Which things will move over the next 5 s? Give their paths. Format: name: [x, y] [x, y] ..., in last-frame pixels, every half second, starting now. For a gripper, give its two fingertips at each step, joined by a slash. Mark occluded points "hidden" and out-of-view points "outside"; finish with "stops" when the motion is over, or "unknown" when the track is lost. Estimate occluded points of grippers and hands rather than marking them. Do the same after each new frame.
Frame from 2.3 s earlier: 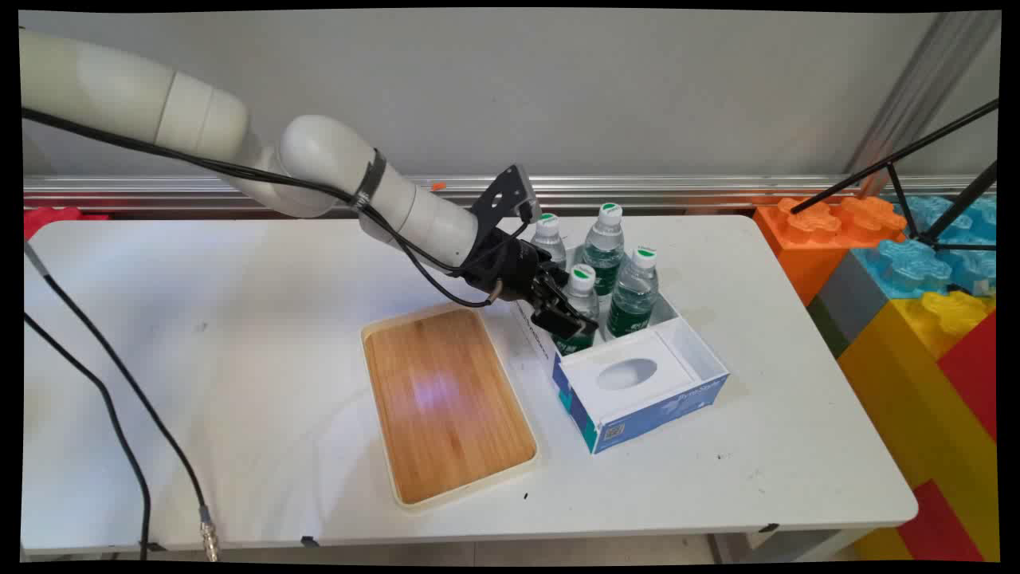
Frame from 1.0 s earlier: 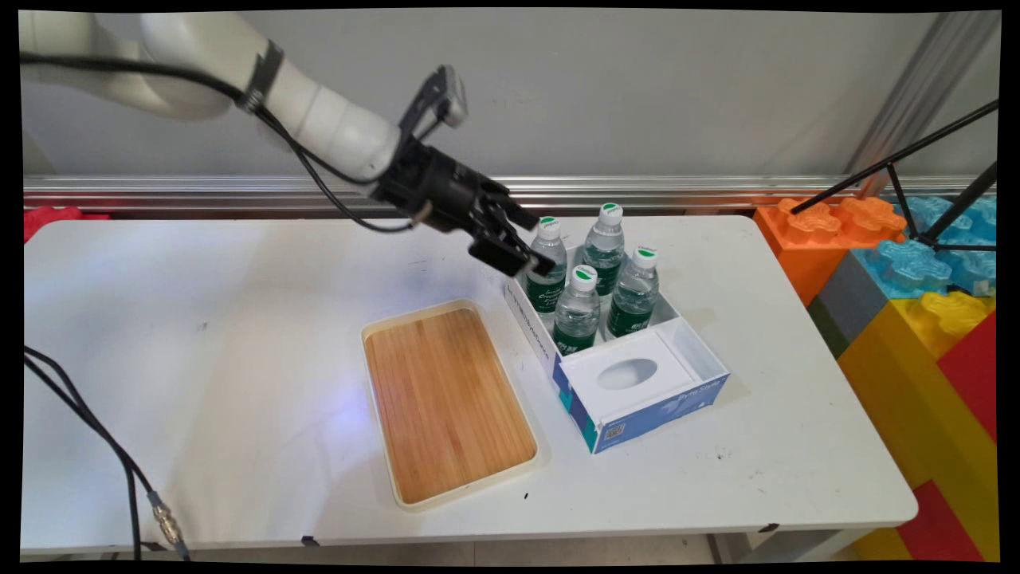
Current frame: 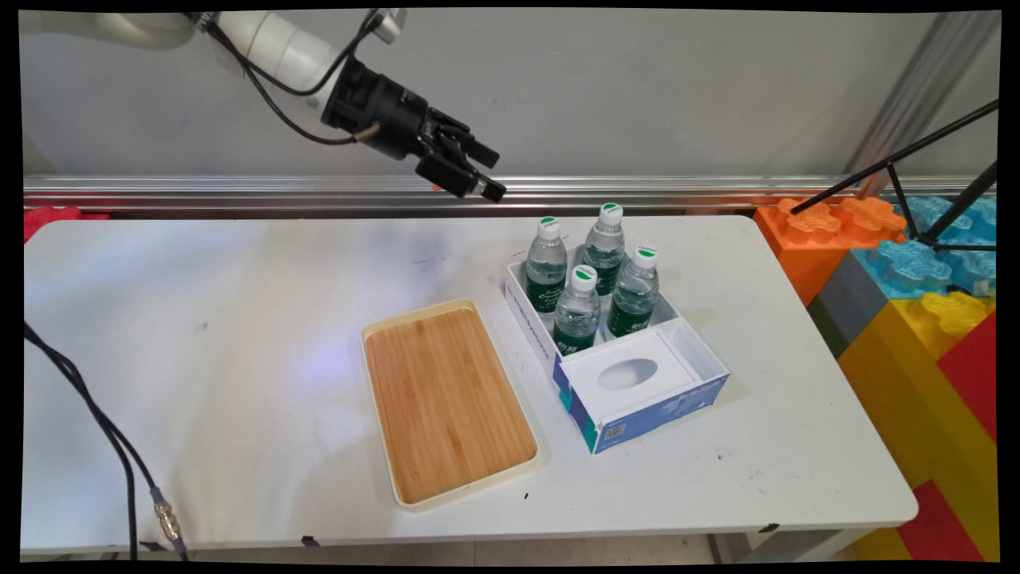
black robot gripper: [502, 195]/[496, 159] [489, 183]/[486, 151] [477, 179]/[476, 148] [468, 197]/[472, 164] [468, 221]/[474, 187] [477, 242]/[481, 206] [486, 258]/[489, 220] [500, 264]/[501, 227] [513, 272]/[515, 233] [527, 277]/[528, 239] [544, 283]/[542, 242]

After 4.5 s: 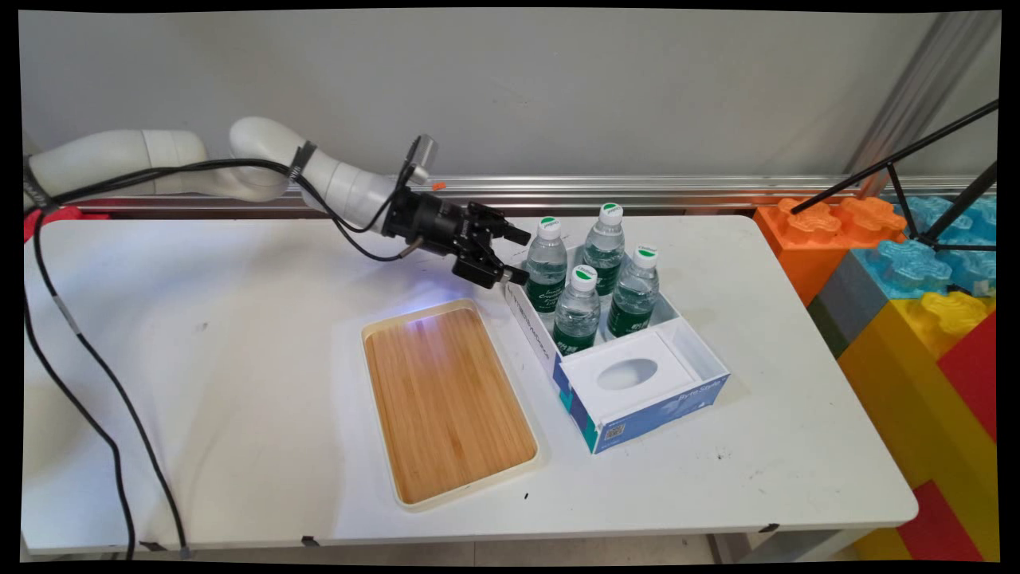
water bottle with green label: [545, 269] [545, 269] [548, 271] [548, 271] [538, 225] [518, 194] [484, 210] [461, 252] [458, 303] [465, 352] [476, 384]
black robot gripper: [528, 277]/[529, 239] [545, 283]/[543, 242] [563, 279]/[556, 246] [564, 279]/[558, 249] [553, 230]/[547, 199] [534, 197]/[527, 166] [502, 212]/[496, 181] [483, 254]/[475, 220] [482, 307]/[475, 271] [490, 358]/[482, 320] [501, 390]/[491, 352]

